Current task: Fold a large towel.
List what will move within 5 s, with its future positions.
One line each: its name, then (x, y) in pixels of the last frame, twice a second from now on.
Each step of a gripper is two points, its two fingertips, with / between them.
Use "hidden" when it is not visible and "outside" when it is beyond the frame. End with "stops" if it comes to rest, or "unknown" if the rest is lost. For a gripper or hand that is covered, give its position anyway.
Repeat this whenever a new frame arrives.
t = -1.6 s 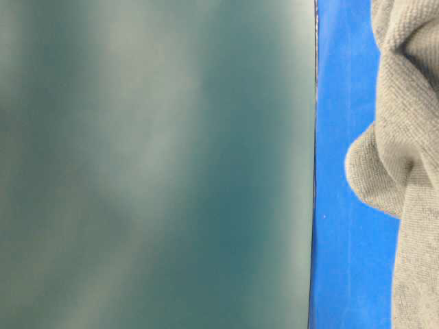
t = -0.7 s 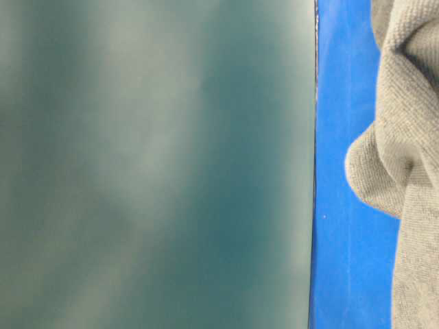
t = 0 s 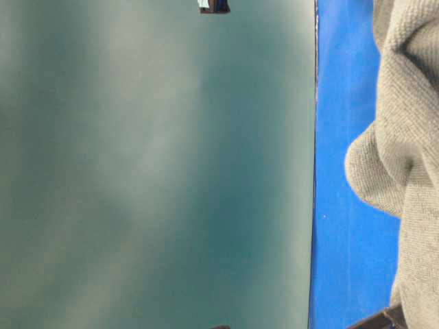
large grey-beige towel: (408, 149) (409, 150) (391, 154) (348, 160) (271, 168) (239, 168) (208, 168) (215, 166) (247, 163) (281, 164) (302, 164)
left gripper: (413, 307)/(418, 317) (411, 311)/(416, 318) (410, 313)/(414, 318) outside (123, 311)/(126, 315) outside outside outside outside outside (169, 320)/(172, 324)

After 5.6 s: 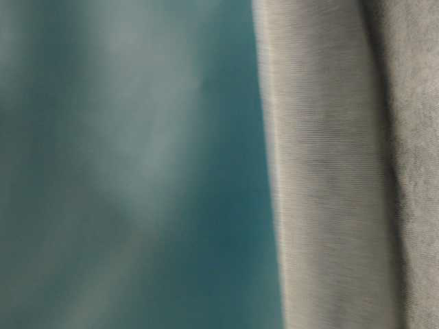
large grey-beige towel: (354, 159) (401, 163) (401, 163) (401, 163) (401, 163) (398, 163) (380, 162) (343, 166) (294, 173) (237, 98) (217, 22)

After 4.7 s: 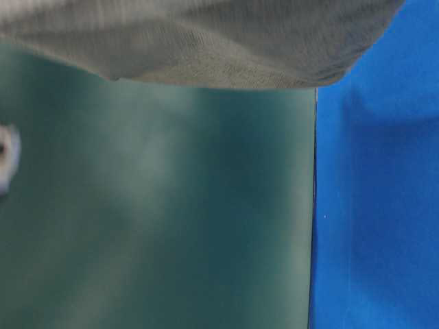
large grey-beige towel: (209, 37) (223, 11) (298, 64) (366, 115) (379, 123) (386, 139) (387, 157) (387, 155) (387, 153) stops
left gripper: outside outside outside (354, 78)/(343, 77) (410, 138)/(401, 136) (319, 175)/(307, 173) outside outside outside (301, 215)/(297, 212) (342, 204)/(338, 201)
right gripper: outside (115, 17)/(119, 14) (178, 90)/(182, 86) (234, 159)/(242, 146) (242, 170)/(245, 165) (237, 162)/(241, 158) (201, 116)/(205, 111) (236, 101)/(240, 97) (271, 87)/(275, 83) (318, 79)/(321, 75) (339, 83)/(342, 74)

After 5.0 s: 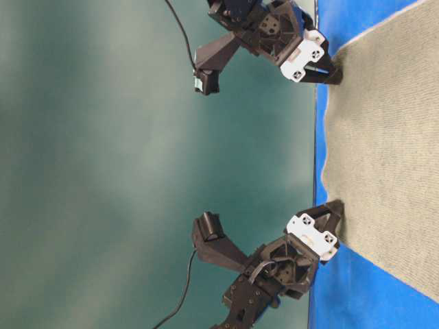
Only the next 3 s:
large grey-beige towel: (387, 151) (385, 151) (353, 148) (326, 145) (338, 145) (377, 148) (409, 151)
left gripper: (342, 204)/(338, 201) (333, 208)/(330, 206) (261, 205)/(258, 203) (219, 221)/(215, 219) (266, 252)/(262, 250) (360, 283)/(358, 281) (438, 310)/(438, 308)
right gripper: (339, 83)/(342, 74) (338, 82)/(340, 77) (270, 79)/(273, 74) (217, 60)/(220, 56) (253, 37)/(256, 33) (345, 19)/(348, 16) (421, 5)/(425, 1)

